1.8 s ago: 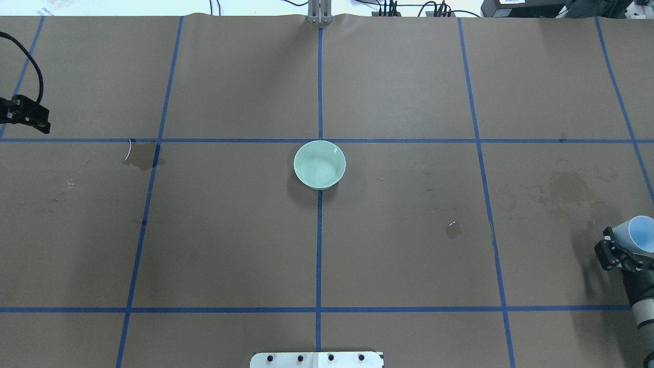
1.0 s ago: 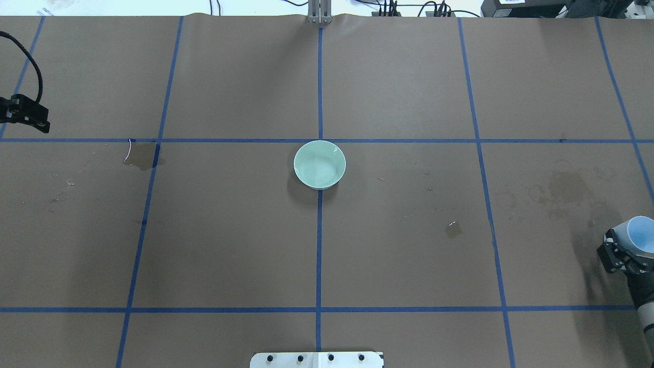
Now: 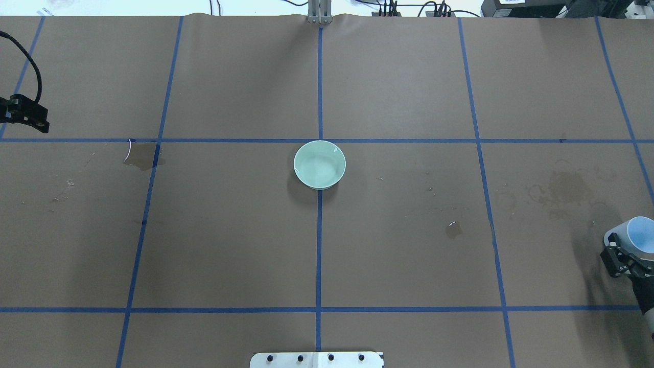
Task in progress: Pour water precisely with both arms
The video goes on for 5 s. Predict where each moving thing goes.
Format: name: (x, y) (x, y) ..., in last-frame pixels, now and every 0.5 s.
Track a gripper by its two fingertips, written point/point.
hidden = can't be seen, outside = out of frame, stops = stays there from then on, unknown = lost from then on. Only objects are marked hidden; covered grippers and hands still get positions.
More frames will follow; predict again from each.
robot's left gripper: outside/(44, 128) outside/(44, 127) outside/(44, 128) outside/(46, 127) (10, 116)/(59, 114) (98, 120)/(143, 109) (213, 136)/(255, 121) (265, 143)/(302, 129) (270, 154)/(304, 141) (277, 166)/(310, 155) (285, 172)/(307, 165)
robot's right gripper: (614, 234)/outside (625, 232)/outside (625, 231)/outside (624, 228)/outside (631, 207)/outside (624, 180)/outside (624, 154)/outside (625, 127)/outside (631, 102)/outside (644, 93)/outside (653, 99)/outside

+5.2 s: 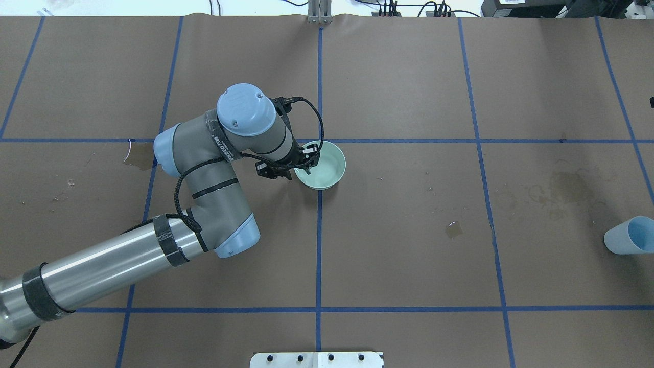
pale green bowl: (320, 165) (320, 156) (270, 119) (162, 115) (69, 160) (55, 185) (49, 208) (56, 223) (61, 234) (64, 237) (66, 240)
robot's left gripper: (289, 173)/(307, 168) (299, 164)/(300, 164) (262, 116)/(262, 116) (128, 119)/(129, 119) (43, 165)/(43, 165) (7, 192)/(8, 192) (26, 212)/(27, 212) (36, 230)/(37, 230) (40, 236)/(41, 236) (42, 240)/(43, 240) (36, 241)/(49, 239)
robot's right gripper: (653, 103)/outside outside outside outside stops

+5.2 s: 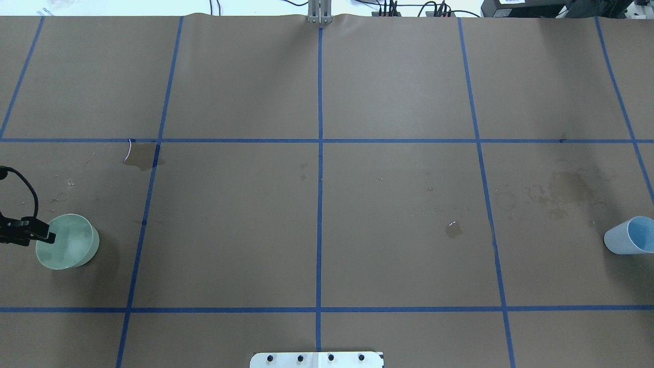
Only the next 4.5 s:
robot's left gripper: (33, 239)/(52, 237) (19, 227)/(57, 225) outside/(27, 167) outside outside outside outside outside outside outside

